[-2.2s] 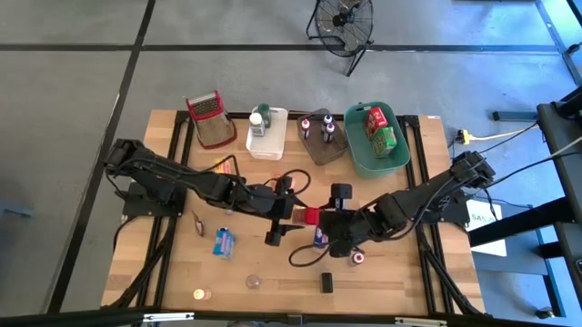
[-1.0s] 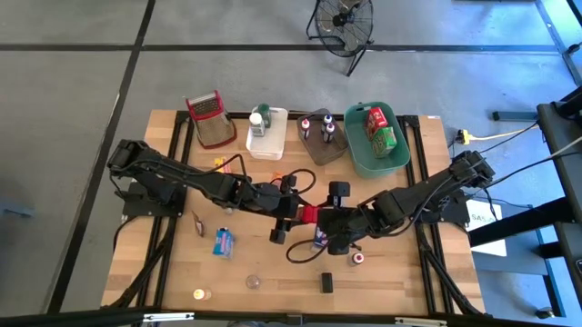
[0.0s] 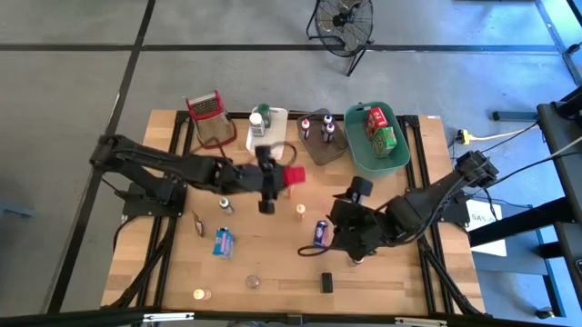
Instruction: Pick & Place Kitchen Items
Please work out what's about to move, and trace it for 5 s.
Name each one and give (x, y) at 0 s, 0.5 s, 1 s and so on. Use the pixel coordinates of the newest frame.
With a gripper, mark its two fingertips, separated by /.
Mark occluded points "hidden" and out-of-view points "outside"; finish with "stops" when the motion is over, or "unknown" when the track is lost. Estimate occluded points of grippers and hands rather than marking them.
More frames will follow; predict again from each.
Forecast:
spice jar with red lid: (291, 176) (270, 140) (262, 125) (263, 125) (264, 125) (267, 125) (267, 125) (266, 124) (269, 129) (271, 134) (272, 135)
robot's left gripper: (289, 167)/(290, 182) (260, 121)/(264, 133) (255, 120)/(263, 128) (260, 122)/(269, 129) (260, 121)/(269, 127) (263, 123)/(272, 128) (263, 122)/(272, 127) (261, 121)/(271, 127) (262, 120)/(272, 126) (261, 120)/(272, 126) (266, 117)/(276, 128)

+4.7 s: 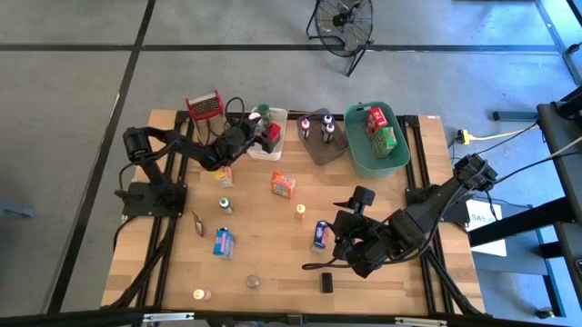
robot's left gripper: (262, 119)/(273, 126) (267, 125)/(276, 139) (254, 147)/(260, 165) (256, 168)/(258, 186) (256, 168)/(258, 186) (256, 169)/(257, 186) (246, 158)/(250, 175) (213, 155)/(221, 169) (200, 161)/(213, 169) (210, 164)/(224, 170) (211, 162)/(225, 168)
robot's right gripper: (327, 222)/(334, 204) (329, 227)/(335, 209) (329, 229)/(334, 210) (331, 235)/(336, 217) (323, 231)/(327, 212) (302, 207)/(305, 186) (293, 192)/(298, 173) (293, 197)/(297, 177) (294, 206)/(297, 186) stops

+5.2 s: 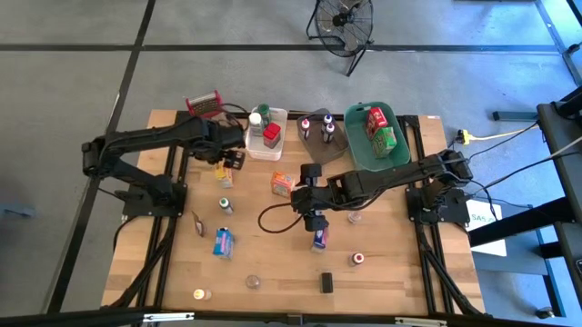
yellow juice carton: (223, 173) (223, 173) (223, 173) (223, 173) (223, 173) (223, 169) (224, 163) (239, 143) (252, 154) (259, 168) (262, 184)
robot's left gripper: (213, 158)/(228, 162) (213, 162)/(228, 163) (215, 164)/(230, 164) (218, 169)/(232, 169) (216, 172)/(229, 174) (219, 172)/(226, 173) (221, 161)/(227, 163) (232, 140)/(236, 144) (244, 154)/(246, 159) (248, 166)/(249, 172) (252, 183)/(252, 190)
robot's right gripper: (298, 206)/(297, 186) (301, 206)/(299, 186) (303, 206)/(302, 186) (304, 207)/(302, 188) (304, 208)/(303, 188) (305, 207)/(303, 188) (304, 198)/(306, 179) (301, 210)/(302, 190) (297, 220)/(297, 200) (293, 227)/(293, 206) (281, 215)/(285, 194)

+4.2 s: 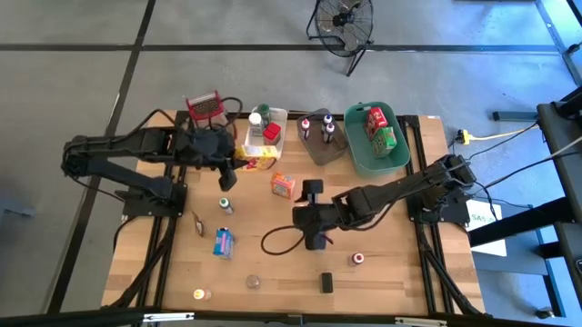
yellow juice carton: (257, 158) (260, 174) (263, 190) (265, 202) (269, 197) (270, 196) (270, 197) (270, 196) (271, 195) (271, 194) (277, 192)
robot's left gripper: (247, 157)/(249, 163) (249, 172)/(249, 179) (251, 190)/(251, 196) (261, 202)/(261, 209) (265, 199)/(265, 206) (269, 197)/(269, 204) (270, 197)/(270, 204) (269, 196)/(269, 203) (269, 190)/(270, 197) (269, 191)/(270, 198) (269, 184)/(270, 199)
robot's right gripper: (296, 225)/(295, 204) (290, 225)/(291, 204) (278, 208)/(283, 186) (269, 213)/(270, 191) (268, 210)/(269, 188) (267, 205)/(268, 183) (265, 205)/(266, 183) (264, 202)/(265, 185) (265, 198)/(265, 188) stops

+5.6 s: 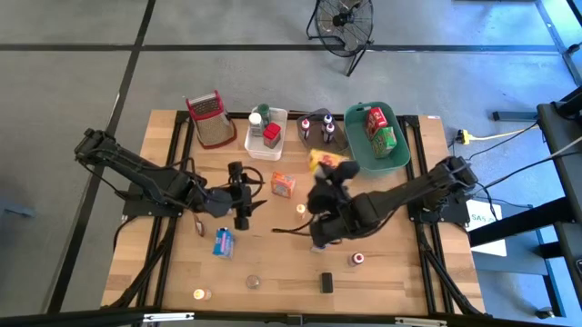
yellow juice carton: (326, 163) (367, 135) (367, 129) (367, 122) (365, 117) (361, 116) (360, 116) (359, 115) (359, 117) (358, 118) (359, 130)
robot's left gripper: (265, 184)/(267, 200) (260, 183)/(262, 199) (258, 182)/(260, 198) (258, 182)/(260, 198) (254, 182)/(255, 197) stops
robot's right gripper: (317, 168)/(322, 161) (367, 136)/(375, 131) (380, 128)/(389, 127) (366, 119)/(374, 119) (362, 112)/(370, 111) (358, 109)/(366, 108) (358, 109)/(369, 107) (356, 110)/(368, 108) (354, 111)/(366, 109) stops

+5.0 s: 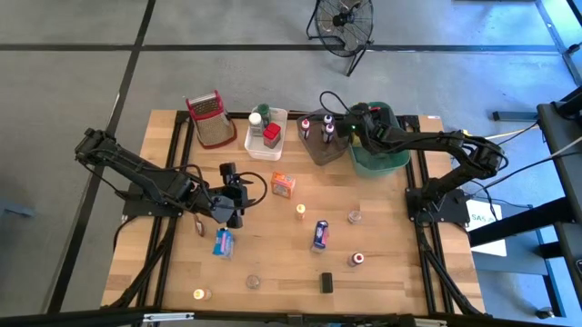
robot's right gripper: (352, 113)/(365, 109) (352, 109)/(366, 104) (327, 150)/(335, 136) (316, 165)/(321, 150) (314, 165)/(320, 150) (313, 168)/(319, 152) (313, 173)/(320, 153) (314, 195)/(313, 171) (303, 207)/(302, 185) (303, 211)/(303, 190) (305, 217)/(303, 197)

